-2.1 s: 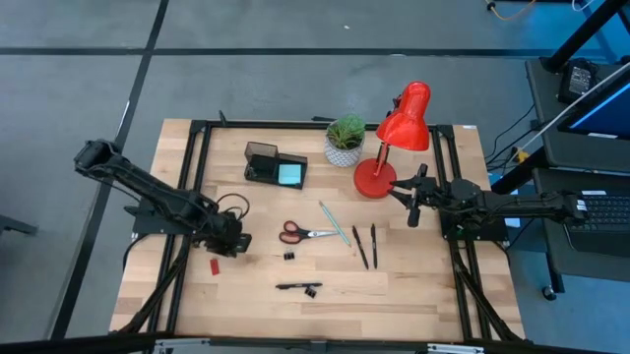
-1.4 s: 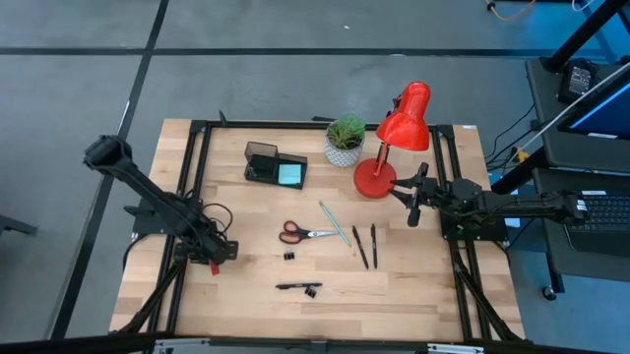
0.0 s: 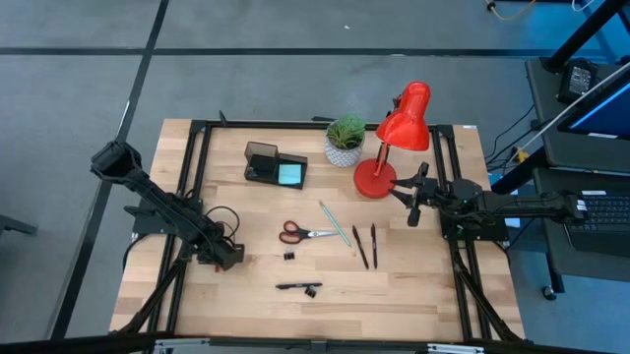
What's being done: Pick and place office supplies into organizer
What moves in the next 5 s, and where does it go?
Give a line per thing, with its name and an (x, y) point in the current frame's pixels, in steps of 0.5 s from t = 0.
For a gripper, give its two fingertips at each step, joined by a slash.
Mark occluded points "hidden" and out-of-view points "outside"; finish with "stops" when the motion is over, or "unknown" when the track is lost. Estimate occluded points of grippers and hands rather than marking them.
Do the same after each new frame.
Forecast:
robot's left gripper: (217, 264)/(223, 264) (221, 263)/(221, 263) (249, 227)/(250, 227) (253, 182)/(254, 183) (255, 166)/(255, 166) (256, 164)/(257, 164) (258, 165)/(259, 166) (260, 166)/(263, 167) (260, 167)/(265, 170) (263, 165)/(268, 169) (285, 195)/(287, 200)

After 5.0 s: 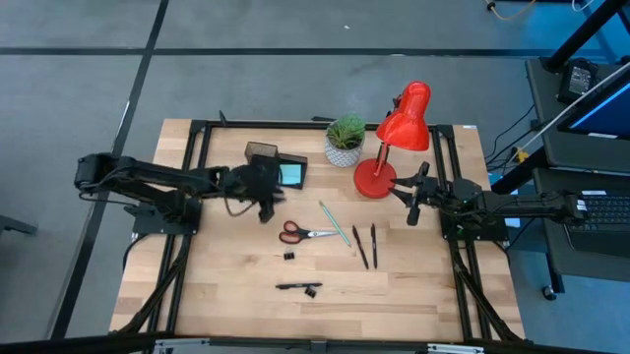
red and black scissors: (303, 233) (303, 233) (303, 233) (303, 233) (303, 233) (303, 233) (303, 233) (303, 233) (304, 233) (306, 233) (298, 217)
robot's left gripper: (285, 195)/(287, 200) (303, 240)/(301, 247) (297, 238)/(295, 245) (300, 232)/(298, 239) (300, 232)/(300, 239) (298, 231)/(297, 244) (296, 233)/(295, 244) (292, 226)/(292, 236) (291, 229)/(290, 238) stops

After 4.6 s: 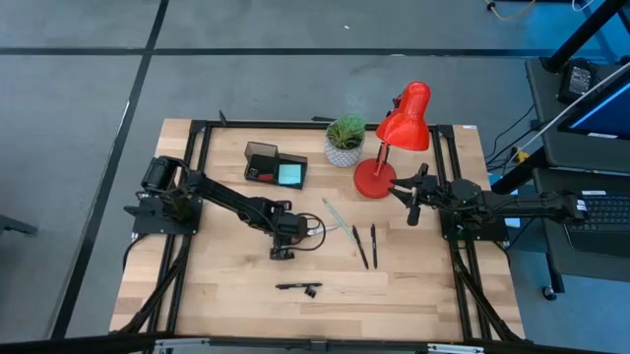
red and black scissors: (306, 233) (296, 213) (285, 193) (275, 173) (256, 151) (247, 147) (242, 145) (246, 147) (251, 148) stops
robot's left gripper: (289, 231)/(288, 236) (288, 232)/(288, 236) (278, 217)/(278, 221) (261, 171)/(261, 176) (238, 143)/(237, 147) (232, 133)/(229, 137) (226, 135)/(223, 139) (236, 137)/(232, 139) (241, 139)/(237, 141) stops

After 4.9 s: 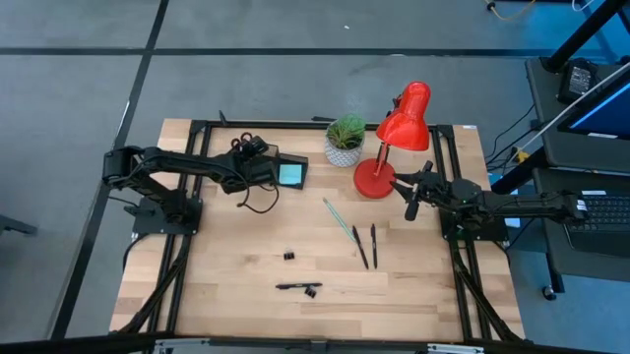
robot's left gripper: (245, 140)/(239, 144) (245, 141)/(240, 146) (253, 141)/(249, 147) (265, 179)/(264, 186) (289, 222)/(289, 228) (290, 252)/(291, 258) (290, 256)/(291, 262) (291, 260)/(291, 266) (288, 263)/(288, 263) (282, 241)/(282, 241) (264, 180)/(264, 180)

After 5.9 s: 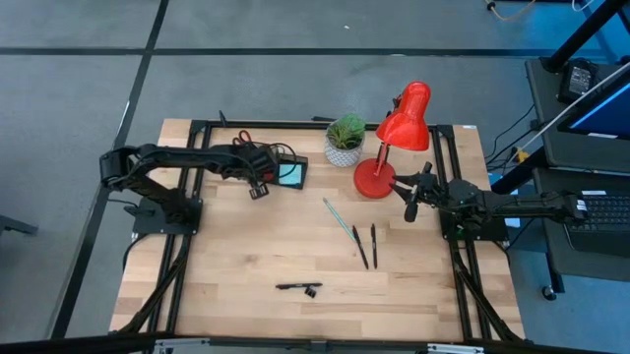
robot's left gripper: (261, 172)/(261, 172) (262, 173)/(262, 173) (262, 173)/(262, 174) (262, 165)/(263, 170) (285, 204)/(284, 210) (289, 249)/(289, 255) (301, 278)/(300, 286) (293, 285)/(292, 297) (284, 278)/(284, 290) (283, 282)/(283, 288) (285, 281)/(285, 284)

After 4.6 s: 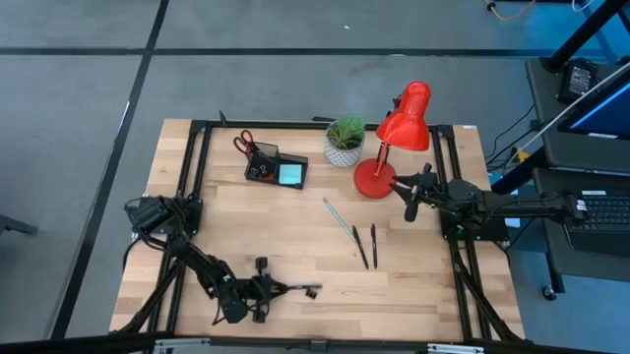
black pen: (298, 287) (296, 276) (289, 240) (274, 194) (265, 169) (264, 162) (262, 154) hidden hidden (260, 149) hidden
robot's left gripper: (284, 283)/(283, 287) (284, 278)/(284, 281) (282, 245)/(282, 248) (262, 191)/(263, 193) (241, 163)/(241, 166) (240, 155)/(240, 158) (243, 146)/(243, 149) (250, 147)/(249, 150) (251, 140)/(250, 146) (253, 139)/(253, 146) (281, 183)/(280, 192)

